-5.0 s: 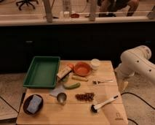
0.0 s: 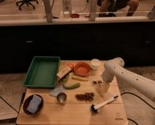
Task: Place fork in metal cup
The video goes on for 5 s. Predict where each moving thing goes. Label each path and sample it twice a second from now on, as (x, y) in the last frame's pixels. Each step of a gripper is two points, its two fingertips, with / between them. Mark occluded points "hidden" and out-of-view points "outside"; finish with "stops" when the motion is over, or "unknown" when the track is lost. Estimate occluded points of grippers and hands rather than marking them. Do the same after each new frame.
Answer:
robot's right gripper: (105, 92)/(102, 78) (104, 93)/(101, 79) (104, 93)/(101, 79) (103, 93)/(101, 81) (102, 90)/(101, 84) (104, 85)/(104, 84) (104, 87)/(104, 83) (106, 89)/(104, 80) (107, 92)/(104, 78) stops

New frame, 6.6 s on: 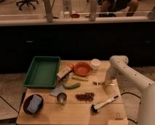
metal fork: (104, 84) (104, 83) (104, 81) (103, 79) (102, 79) (102, 79) (102, 80) (101, 80) (101, 81) (101, 81) (101, 82)
robot's right gripper: (106, 85)/(106, 84) (107, 85)/(106, 84) (107, 81)/(107, 80) (106, 80)/(106, 79) (106, 79)/(106, 78) (106, 78)/(106, 77) (106, 81)/(104, 77) (106, 83)/(102, 77) (105, 85)/(102, 79) (108, 90)/(103, 77) (108, 92)/(103, 79)

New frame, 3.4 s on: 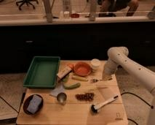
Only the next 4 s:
metal fork: (101, 80) (101, 81) (101, 81) (101, 82) (101, 83) (101, 83) (101, 84) (101, 85) (101, 85)
robot's right gripper: (106, 84)/(102, 77) (105, 85)/(102, 79) (107, 88)/(102, 77) (108, 92)/(102, 79) (107, 92)/(102, 79) (107, 93)/(102, 80) (105, 90)/(102, 83) (105, 87)/(104, 86) (107, 90)/(103, 81)

